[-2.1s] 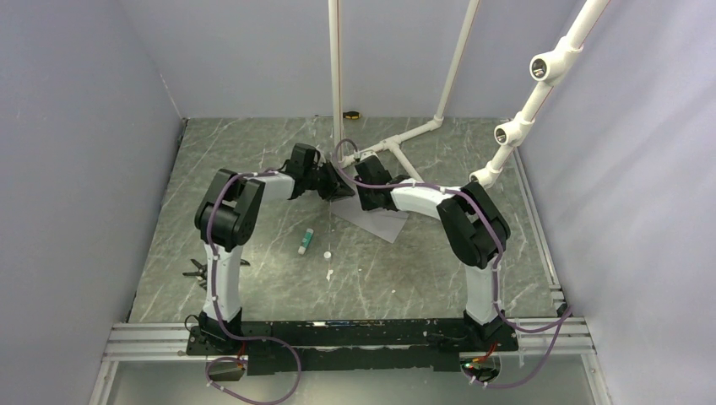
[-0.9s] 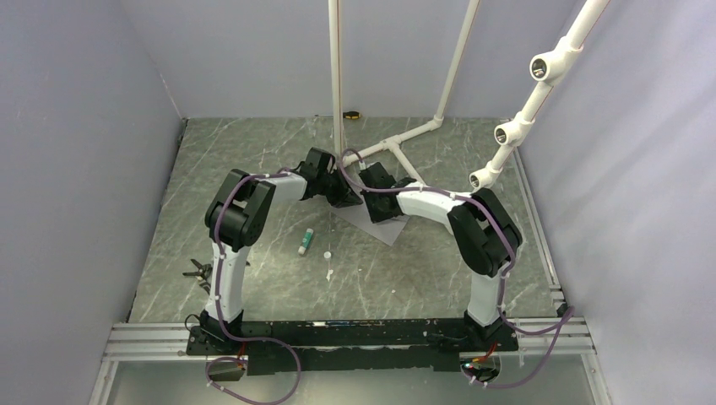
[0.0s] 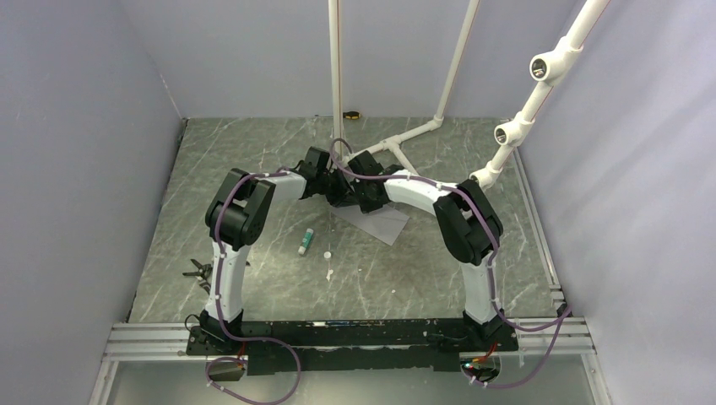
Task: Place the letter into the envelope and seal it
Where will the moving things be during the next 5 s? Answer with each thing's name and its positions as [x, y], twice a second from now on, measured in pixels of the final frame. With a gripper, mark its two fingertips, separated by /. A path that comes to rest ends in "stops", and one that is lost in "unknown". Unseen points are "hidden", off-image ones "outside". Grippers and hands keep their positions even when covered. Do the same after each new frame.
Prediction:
robot's left gripper: [360, 204]/[360, 204] [359, 203]/[359, 203] [360, 204]/[360, 204] [360, 204]/[360, 204] [360, 204]/[360, 204] [360, 204]/[360, 204] [359, 205]/[361, 203] [347, 197]/[356, 193] [290, 212]/[317, 206] [260, 224]/[285, 213] [281, 241]/[300, 236]
robot's right gripper: [367, 211]/[368, 210] [369, 213]/[370, 213] [368, 194]/[369, 194] [366, 205]/[371, 204] [373, 212]/[378, 210] [384, 216]/[387, 216] [391, 216]/[396, 215] [378, 205]/[386, 204] [344, 225]/[363, 218] [322, 245]/[338, 235] [333, 239]/[348, 233]

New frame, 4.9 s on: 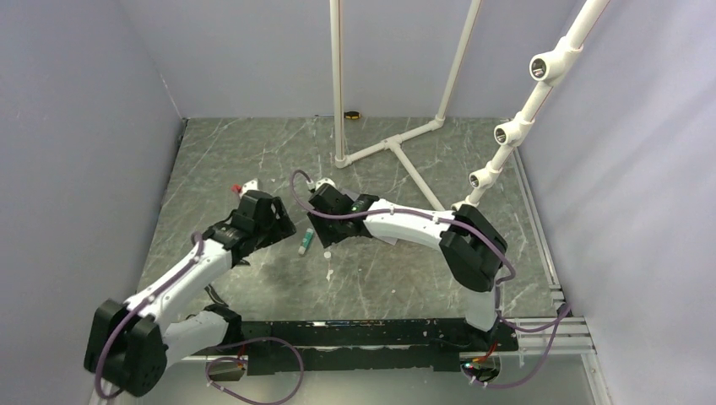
green and white glue stick: [305, 241] [305, 241] [307, 241] [309, 238] [328, 205] [338, 196] stops
robot's left gripper: [270, 237]/[293, 227] [295, 228]/[312, 226] [304, 238]/[312, 238] [310, 235]/[312, 235] [333, 194]/[335, 195] [342, 190]/[343, 192] [343, 189]/[344, 191] [339, 190]/[340, 192] stops
robot's right gripper: [325, 240]/[340, 232] [345, 235]/[361, 230] [351, 232]/[367, 228] [354, 227]/[371, 223] [350, 184]/[369, 183] [339, 176]/[354, 172] [342, 186]/[350, 184] [337, 186]/[345, 186] stops

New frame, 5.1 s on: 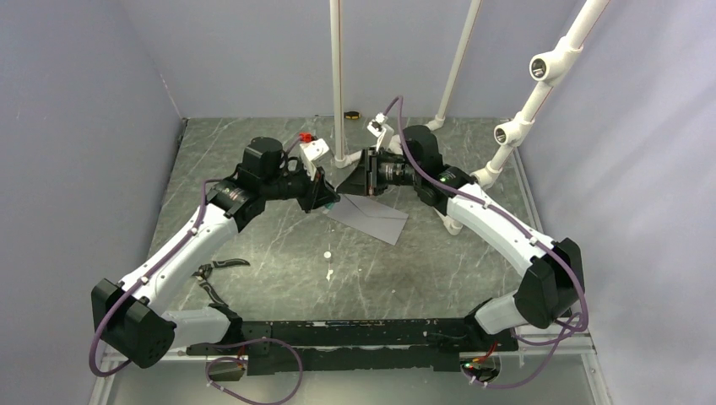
green and white glue stick: [333, 199] [337, 199] [339, 200] [341, 195] [340, 192] [339, 193] [341, 190] [343, 186] [343, 183] [341, 181] [339, 176]
robot's left gripper: [338, 195]/[339, 196] [340, 191]/[343, 197] [337, 188]/[345, 198] [341, 191]/[345, 197] [340, 188]/[347, 199] [342, 197]/[345, 201] [343, 192]/[345, 196] [349, 194]/[350, 199] [348, 198]/[349, 203] [348, 195]/[349, 201] [343, 179]/[345, 184]
robot's right gripper: [337, 190]/[340, 189] [340, 190]/[343, 188] [343, 190]/[346, 189] [345, 186]/[348, 185] [345, 186]/[348, 185] [344, 187]/[347, 186] [341, 186]/[350, 183] [344, 187]/[348, 179] [347, 189]/[349, 183] [347, 184]/[349, 182] [344, 167]/[349, 168]

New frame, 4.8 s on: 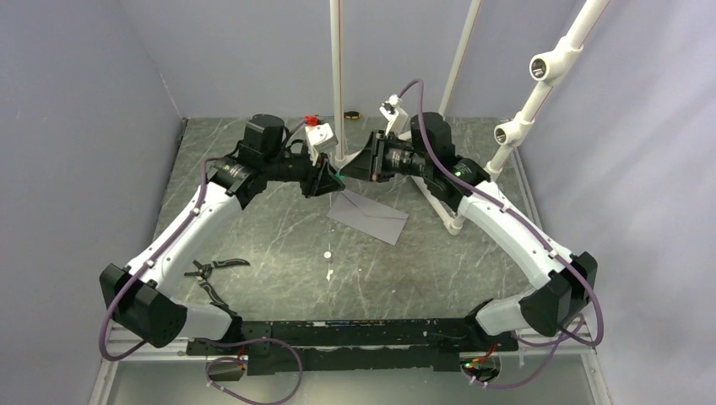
green and white glue stick: [339, 176] [338, 176] [338, 176] [335, 168] [334, 166] [336, 173] [337, 170] [335, 153] [333, 150] [338, 159] [340, 154]
robot's left gripper: [343, 182]/[345, 187] [346, 191]/[348, 196] [343, 185]/[345, 190] [336, 171]/[340, 175] [335, 171]/[339, 175] [340, 176]/[343, 180] [348, 185]/[348, 191] [338, 157]/[342, 162] [336, 153]/[340, 157] [342, 163]/[345, 167] [352, 174]/[352, 180]
robot's right gripper: [343, 170]/[346, 170] [344, 163]/[361, 161] [342, 165]/[356, 160] [336, 153]/[345, 154] [331, 156]/[341, 158] [338, 159]/[339, 159] [342, 169]/[347, 149] [324, 133]/[348, 134] [330, 136]/[337, 136] [333, 148]/[337, 146] [339, 162]/[344, 145]

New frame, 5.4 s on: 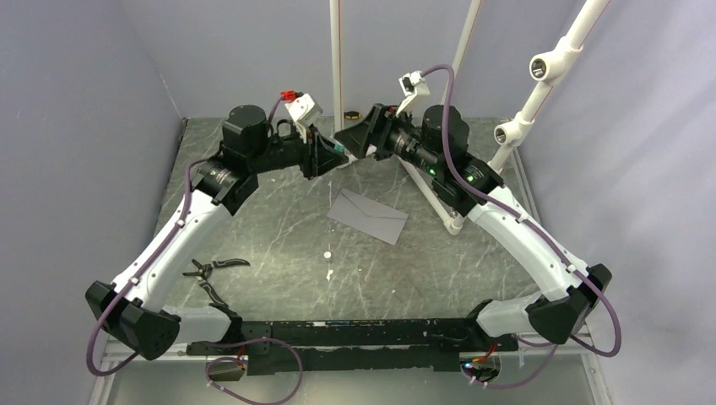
robot's left gripper: [344, 153]/[348, 157] [341, 150]/[345, 154] [339, 147]/[343, 151] [345, 160]/[348, 165] [349, 174]/[349, 181] [346, 153]/[349, 158] [344, 149]/[347, 154] [348, 160]/[350, 166] [344, 152]/[352, 166] [344, 157]/[345, 159] [339, 146]/[342, 148]
robot's right gripper: [337, 133]/[357, 131] [333, 128]/[347, 129] [330, 131]/[341, 132] [337, 145]/[339, 143] [336, 162]/[335, 147] [332, 127]/[348, 123] [335, 134]/[337, 133] [334, 146]/[335, 143] [330, 142]/[333, 140] [329, 145]/[332, 143] [346, 144]/[363, 140]

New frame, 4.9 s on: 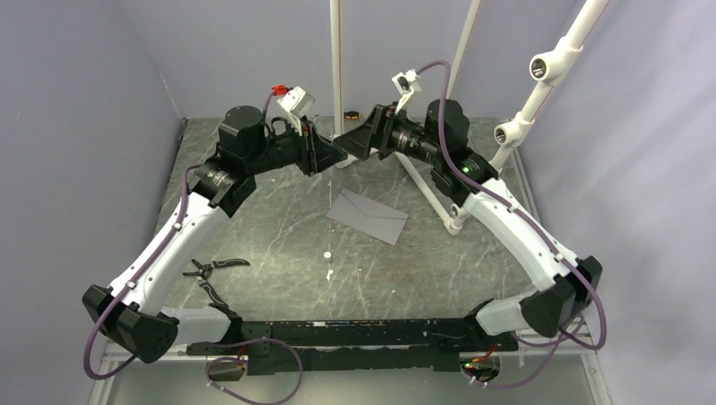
green and white glue stick: [338, 149] [326, 132] [323, 134] [325, 135] [329, 142] [326, 152] [324, 157] [304, 168] [261, 188] hidden hidden
robot's left gripper: [342, 150]/[346, 153] [329, 129]/[333, 130] [325, 128]/[329, 127] [318, 136]/[331, 125] [317, 142]/[327, 127] [326, 146]/[330, 139] [326, 151]/[328, 148] [302, 157]/[306, 154] [252, 183]/[257, 180] [245, 188]/[251, 184] [235, 188]/[241, 184]
robot's right gripper: [335, 140]/[351, 135] [331, 161]/[350, 156] [316, 145]/[333, 140] [328, 139]/[329, 138] [334, 154]/[335, 151] [332, 160]/[334, 157] [332, 164]/[334, 160] [328, 187]/[344, 166] [328, 261]/[342, 245] [323, 260]/[337, 245] [324, 260]/[332, 251]

